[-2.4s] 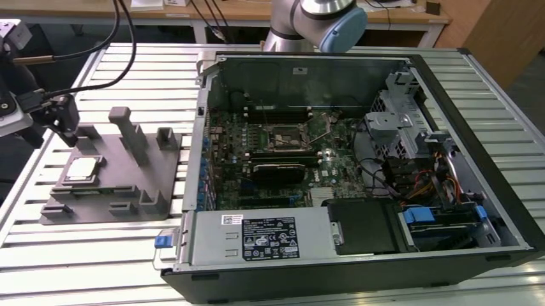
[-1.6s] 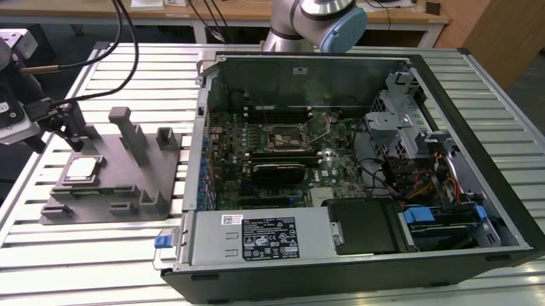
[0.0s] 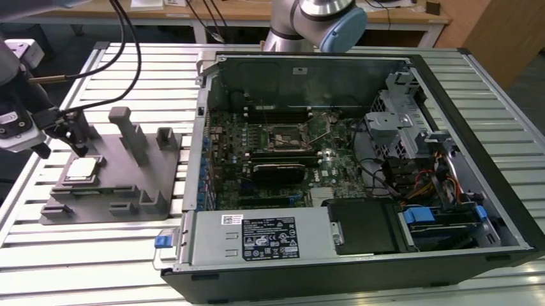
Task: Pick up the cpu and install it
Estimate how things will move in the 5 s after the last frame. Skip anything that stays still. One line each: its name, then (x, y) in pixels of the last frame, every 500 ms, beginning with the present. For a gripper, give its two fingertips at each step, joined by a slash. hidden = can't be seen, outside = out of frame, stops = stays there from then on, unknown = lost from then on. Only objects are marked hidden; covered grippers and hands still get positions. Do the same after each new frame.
gripper: (88, 157)/(56, 159) (89, 158)/(57, 159) (90, 159)/(58, 160) (92, 161)/(61, 162) (94, 163)/(63, 165) (96, 165)/(66, 166) (98, 166)/(68, 167) (99, 168)/(69, 169) (100, 169)/(71, 170) stops

